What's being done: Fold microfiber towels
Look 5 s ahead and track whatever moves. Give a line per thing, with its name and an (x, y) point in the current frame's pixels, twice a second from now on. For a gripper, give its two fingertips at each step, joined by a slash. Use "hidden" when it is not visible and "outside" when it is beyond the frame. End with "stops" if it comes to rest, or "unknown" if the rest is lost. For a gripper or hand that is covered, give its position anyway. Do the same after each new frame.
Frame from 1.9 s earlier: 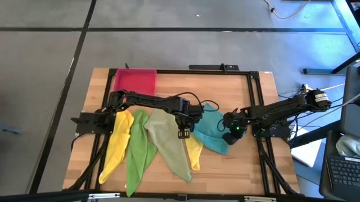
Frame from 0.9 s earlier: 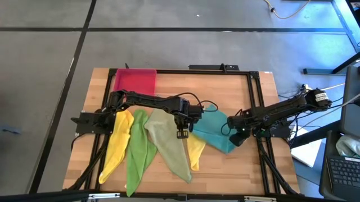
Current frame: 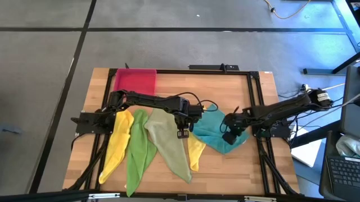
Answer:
robot's left gripper: (184, 127)/(184, 127) (185, 127)/(185, 127) (185, 127)/(185, 127) (185, 127)/(185, 127) (184, 127)/(184, 127) (184, 127)/(184, 127) (184, 127)/(184, 127) (185, 125)/(185, 125) (192, 127)/(192, 127) (204, 119)/(204, 119) (209, 114)/(209, 114)
robot's right gripper: (225, 141)/(228, 138) (222, 140)/(226, 139) (224, 141)/(227, 138) (222, 142)/(225, 139) (220, 142)/(222, 139) (221, 142)/(222, 140) (225, 148)/(225, 148) (226, 154)/(226, 154) (236, 160)/(236, 160) (245, 150)/(245, 150) (249, 144)/(249, 144)

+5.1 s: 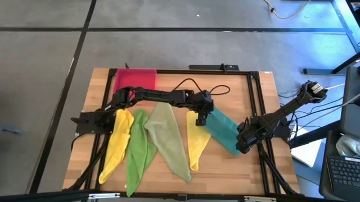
teal towel: (224, 130) (224, 130) (224, 130) (224, 129) (223, 129) (223, 129) (223, 129) (223, 129) (221, 130) (216, 131) (214, 131)
small yellow towel: (197, 136) (197, 136) (197, 136) (197, 136) (197, 136) (197, 136) (197, 137) (197, 137) (193, 139) (173, 139) (152, 135)
pale sage towel: (168, 139) (168, 139) (168, 139) (168, 139) (168, 139) (168, 139) (168, 139) (168, 139) (166, 140) (152, 139) (133, 138)
bright green towel: (139, 150) (139, 150) (139, 150) (139, 150) (139, 150) (139, 150) (139, 150) (139, 150) (139, 150) (135, 150) (125, 150)
robot's left gripper: (211, 112)/(211, 112) (211, 113)/(211, 113) (213, 111)/(213, 111) (213, 110)/(213, 110) (210, 108)/(210, 110) (201, 105)/(201, 107) (193, 118)/(193, 120) (197, 127)/(197, 129) (183, 137)/(183, 139) (160, 135)/(160, 136) (132, 133)/(133, 134)
robot's right gripper: (248, 144)/(248, 144) (248, 144)/(248, 144) (248, 143)/(248, 143) (247, 143)/(248, 143) (247, 146)/(251, 143) (238, 146)/(241, 145) (224, 135)/(227, 134) (222, 129)/(225, 128) (226, 131)/(229, 130) (222, 132)/(225, 130) (221, 134)/(224, 132)

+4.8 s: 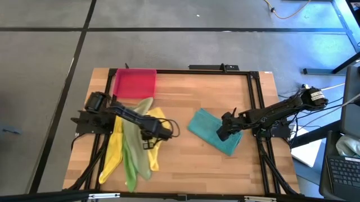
teal towel: (214, 131) (213, 132) (211, 131) (207, 133) (197, 135) (184, 138) stops
small yellow towel: (156, 135) (145, 136) stops
pale sage towel: (137, 137) (128, 138) stops
bright green towel: (129, 150) (119, 149) stops
robot's left gripper: (144, 134)/(144, 135) (131, 133)/(132, 134) (138, 126)/(139, 127) (141, 125)/(141, 125) (139, 119)/(139, 120) (137, 116)/(137, 116) (154, 117)/(154, 118) (166, 126)/(167, 127) stops
robot's right gripper: (222, 133)/(224, 131) (221, 134)/(223, 132) (210, 128)/(212, 126) (198, 129)/(200, 127) (175, 134)/(177, 131) (173, 139)/(174, 136) (187, 130)/(188, 127) (206, 132)/(206, 128) (205, 126)/(206, 124) stops

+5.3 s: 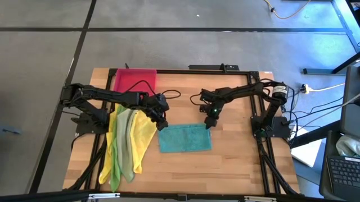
robot's left gripper: (167, 125)/(168, 126) (167, 125)/(168, 126) (168, 124)/(169, 126) (175, 120)/(175, 121) (180, 118)/(180, 120) (189, 121)/(189, 122) (196, 126)/(196, 129) (194, 128)/(194, 130) (184, 132)/(184, 134) (174, 133)/(174, 135) (170, 133)/(170, 135)

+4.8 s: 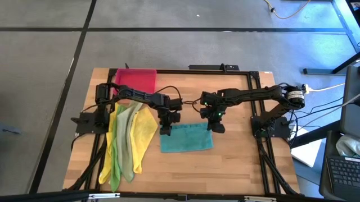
robot's left gripper: (170, 133)/(170, 135) (168, 135)/(168, 135) (174, 131)/(174, 131) (171, 130)/(171, 130) (173, 128)/(173, 128) (172, 128)/(172, 128) (173, 127)/(173, 127) (172, 128)/(172, 128) (172, 128)/(172, 128) (170, 129)/(170, 129) (163, 123)/(163, 127)
robot's right gripper: (208, 130)/(208, 130) (209, 129)/(209, 129) (212, 126)/(212, 126) (210, 126)/(210, 126) (213, 128)/(213, 127) (209, 124)/(209, 124) (209, 123)/(209, 122) (208, 123)/(208, 121) (203, 127)/(203, 124) stops

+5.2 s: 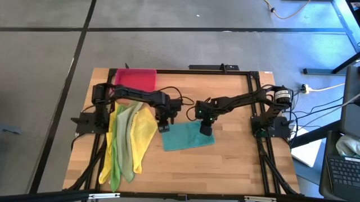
teal towel: (188, 136) (192, 132) (192, 132) (192, 132) (192, 132) (192, 133) (192, 133) (188, 134) (185, 136) (182, 138) (178, 143)
robot's left gripper: (163, 123)/(164, 127) (173, 120)/(175, 124) (187, 122)/(189, 126) (187, 124)/(190, 128) (186, 129)/(189, 133) (186, 130)/(188, 134) (188, 131)/(190, 135) (191, 126)/(193, 130) (193, 129)/(195, 134) (182, 132)/(183, 137) (173, 132)/(174, 137)
robot's right gripper: (204, 127)/(205, 125) (209, 122)/(210, 119) (219, 137)/(218, 134) (218, 140)/(217, 136) (217, 143)/(214, 134) (216, 144)/(214, 136) (215, 141)/(214, 140) (206, 142)/(206, 142) (206, 147)/(206, 146) (196, 147)/(196, 146) (185, 156)/(184, 156)

